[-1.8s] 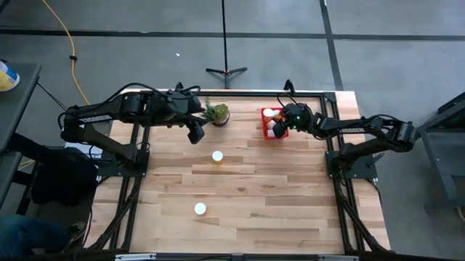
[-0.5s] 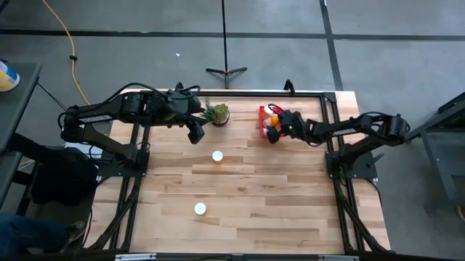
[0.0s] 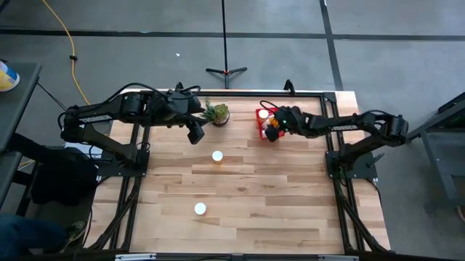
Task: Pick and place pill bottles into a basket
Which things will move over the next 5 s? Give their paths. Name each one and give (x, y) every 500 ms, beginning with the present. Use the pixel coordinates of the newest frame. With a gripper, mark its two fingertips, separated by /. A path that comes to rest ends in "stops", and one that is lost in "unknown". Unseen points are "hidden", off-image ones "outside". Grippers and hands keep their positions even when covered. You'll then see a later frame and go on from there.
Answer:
orange pill bottle: (217, 157) (217, 157) (217, 157) (217, 157) (217, 157) (217, 157) (217, 157) (217, 157) (217, 158) (224, 148) (243, 129)
robot's left gripper: (204, 109)/(210, 120) (204, 111)/(210, 122) (194, 121)/(198, 133) (189, 132)/(193, 143) stops
robot's right gripper: (267, 125)/(277, 117) (263, 113)/(274, 104) (247, 128)/(253, 115) (230, 152)/(233, 137) (215, 163)/(217, 144) (216, 166)/(217, 149) (215, 165)/(217, 149) (215, 162)/(217, 150) (215, 162)/(216, 153) (218, 157)/(220, 149) (244, 128)/(247, 119)

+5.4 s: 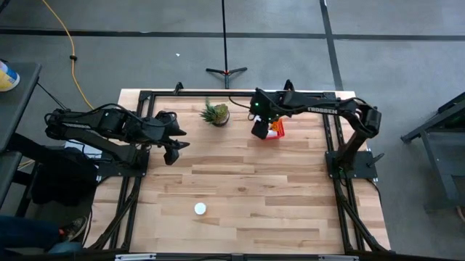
robot's left gripper: (186, 133)/(190, 144) (186, 133)/(189, 144) (185, 133)/(189, 144) (185, 134)/(189, 145) (195, 134)/(198, 145) (221, 151)/(222, 162) (232, 142)/(233, 153) (234, 162)/(231, 174) (209, 195)/(205, 210) (208, 199)/(201, 218) (206, 198)/(200, 217)
robot's right gripper: (257, 126)/(261, 118) (259, 130)/(264, 124) (262, 128)/(268, 122) (264, 128)/(270, 122) (256, 118)/(261, 110) (276, 133)/(281, 124) (279, 128)/(284, 121) (279, 130)/(284, 122) stops

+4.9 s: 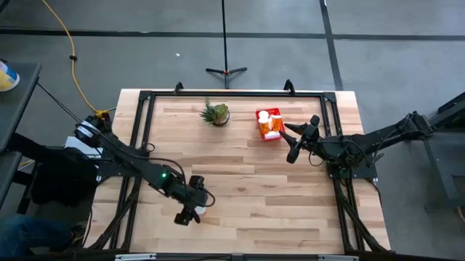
orange pill bottle: (201, 209) (201, 209) hidden hidden hidden (201, 211) (206, 209) (216, 202) (229, 189) (242, 175) (248, 156)
robot's left gripper: (205, 199)/(198, 218) (204, 201)/(198, 219) (205, 201)/(199, 219) (206, 202)/(200, 220) (206, 201)/(200, 219) (205, 203)/(201, 216) (208, 204)/(206, 218) (215, 194)/(215, 208) (230, 183)/(231, 197) (241, 167)/(242, 179) (248, 149)/(248, 162)
robot's right gripper: (279, 131)/(284, 125) (279, 132)/(284, 126) (280, 132)/(284, 126) (280, 132)/(284, 126) (280, 132)/(284, 126) (279, 135)/(283, 129) (281, 131)/(285, 126) (281, 128)/(286, 123) (288, 118)/(293, 114) (290, 116)/(295, 112) (284, 122)/(292, 113)

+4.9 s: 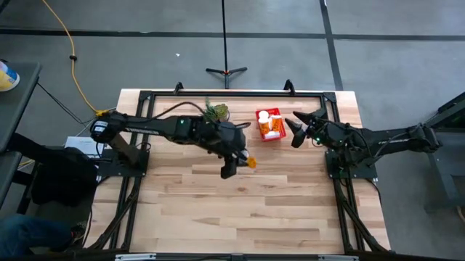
orange pill bottle: (247, 159) (250, 142) (254, 138) (257, 136) (260, 134) (263, 133) (265, 132) (265, 131) (268, 127) (273, 122) (273, 127)
robot's left gripper: (247, 152)/(248, 165) (249, 134)/(250, 147) (251, 128)/(252, 140) (257, 127)/(258, 140) (260, 126)/(261, 138) (261, 125)/(262, 137) (261, 125)/(263, 137) (261, 125)/(263, 137) (262, 119)/(265, 134) (247, 114)/(251, 129) (238, 117)/(241, 130)
robot's right gripper: (286, 119)/(292, 113) (276, 135)/(282, 119) (264, 140)/(268, 122) (261, 146)/(264, 128) (260, 144)/(264, 126) (260, 142)/(264, 126) (261, 139)/(264, 126) (261, 138)/(264, 128) (263, 130)/(266, 122) (271, 125)/(276, 119) (276, 130)/(281, 125)

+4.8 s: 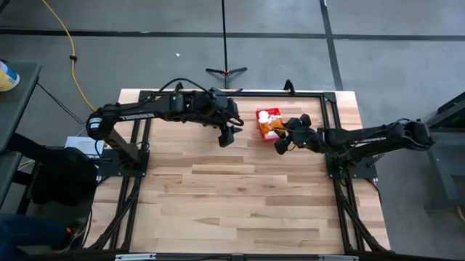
robot's left gripper: (238, 116)/(242, 130) (238, 117)/(241, 130) (239, 117)/(242, 130) (245, 119)/(247, 133) (248, 135)/(246, 141) (214, 136)/(213, 138) (197, 154)/(197, 155) (194, 151)/(194, 153) (188, 150)/(188, 151) (186, 145)/(186, 147) (185, 145)/(185, 146)
robot's right gripper: (275, 129)/(280, 124) (272, 131)/(279, 127) (271, 133)/(277, 130) (264, 135)/(273, 130) (267, 127)/(275, 121) (274, 123)/(280, 115) (273, 123)/(280, 115) (273, 124)/(280, 116) (271, 133)/(275, 125) (284, 144)/(284, 144) (285, 147)/(285, 147)

